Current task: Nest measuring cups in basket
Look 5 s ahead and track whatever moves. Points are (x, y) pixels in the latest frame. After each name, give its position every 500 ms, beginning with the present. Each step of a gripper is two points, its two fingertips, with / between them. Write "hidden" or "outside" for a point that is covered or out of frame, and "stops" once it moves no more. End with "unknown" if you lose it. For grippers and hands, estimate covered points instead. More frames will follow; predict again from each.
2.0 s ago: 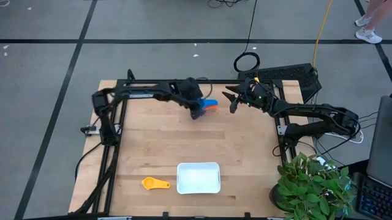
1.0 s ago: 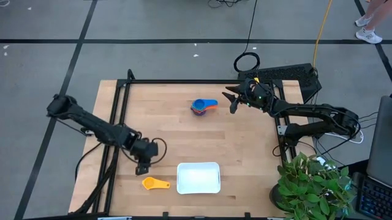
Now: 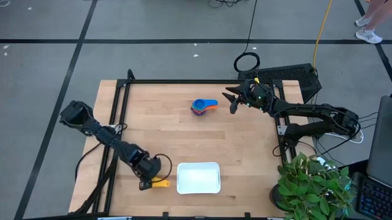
yellow measuring cup: (155, 183) (166, 151) (179, 121) (194, 102) (202, 100) (204, 101) stops
robot's left gripper: (150, 178)/(150, 179) (158, 153)/(158, 153) (175, 115)/(175, 115) (189, 99)/(189, 99) (198, 99)/(198, 99) (198, 100)/(198, 102) (197, 99)/(198, 103) (194, 89)/(195, 94) (186, 94)/(187, 100) (186, 101)/(186, 107) (186, 101)/(186, 107)
robot's right gripper: (223, 92)/(226, 88) (223, 92)/(226, 88) (223, 92)/(226, 88) (223, 92)/(226, 87) (223, 92)/(226, 88) (223, 92)/(226, 88) (223, 92)/(226, 88) (222, 92)/(224, 88) (214, 85)/(216, 80) (210, 90)/(211, 85) (212, 99)/(212, 94)

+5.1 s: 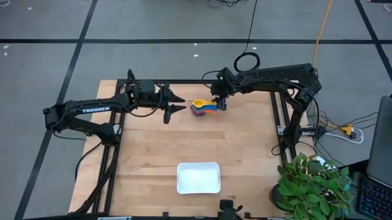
robot's right gripper: (211, 100)/(212, 95) (213, 94)/(213, 89) (214, 96)/(216, 91) (214, 102)/(214, 96) (215, 104)/(216, 99) (211, 104)/(213, 97) (208, 105)/(212, 94) (207, 111)/(210, 99) (206, 113)/(209, 102) (208, 114)/(210, 103) (210, 112)/(211, 103)

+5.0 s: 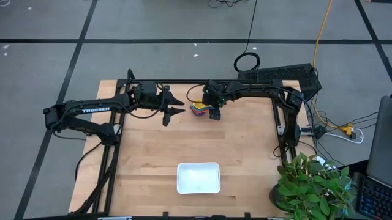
yellow measuring cup: (204, 105) (205, 106) (204, 108) (204, 108) (204, 108) (204, 108) (204, 108) (204, 108) (203, 111) (201, 124) (199, 152)
stack of multicolored measuring cups: (203, 108) (203, 108) (203, 110) (203, 110) (203, 110) (203, 110) (203, 110) (202, 110) (202, 113) (198, 127) (196, 155)
robot's left gripper: (185, 104)/(185, 110) (185, 104)/(185, 110) (185, 104)/(185, 110) (185, 104)/(185, 110) (185, 104)/(185, 110) (184, 105)/(185, 111) (184, 105)/(185, 111) (184, 106)/(184, 111) (178, 99)/(179, 105) (172, 94)/(173, 99) (172, 94)/(174, 99)
robot's right gripper: (210, 112)/(211, 103) (212, 111)/(212, 106) (211, 115)/(211, 107) (211, 115)/(211, 107) (211, 115)/(211, 107) (210, 113)/(210, 108) (211, 113)/(211, 109) (211, 113)/(211, 109) (211, 114)/(211, 109) (209, 126)/(209, 122) (209, 155)/(209, 150)

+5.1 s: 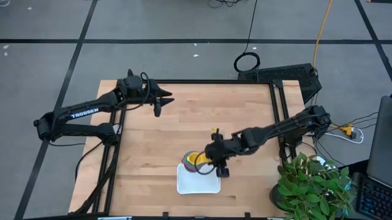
yellow measuring cup: (199, 158) (199, 165) (199, 171) (200, 173) stops
stack of multicolored measuring cups: (196, 161) (197, 168) (198, 174) stops
robot's left gripper: (173, 94)/(174, 99) (175, 100)/(177, 105) (176, 100)/(177, 105) (176, 100)/(177, 105) (173, 96)/(174, 101) (137, 92)/(137, 98) (140, 103)/(140, 109) (151, 110)/(151, 116) (156, 115)/(156, 120) (156, 119)/(156, 119) (156, 118)/(156, 120)
robot's right gripper: (209, 161)/(208, 155) (208, 176)/(207, 170) (209, 175)/(209, 169) (210, 179)/(209, 172) (213, 166)/(212, 158) (256, 126)/(255, 118) (272, 122)/(271, 115) (263, 127)/(262, 120) (259, 127)/(259, 126) (250, 132)/(250, 132) (249, 133)/(249, 133)

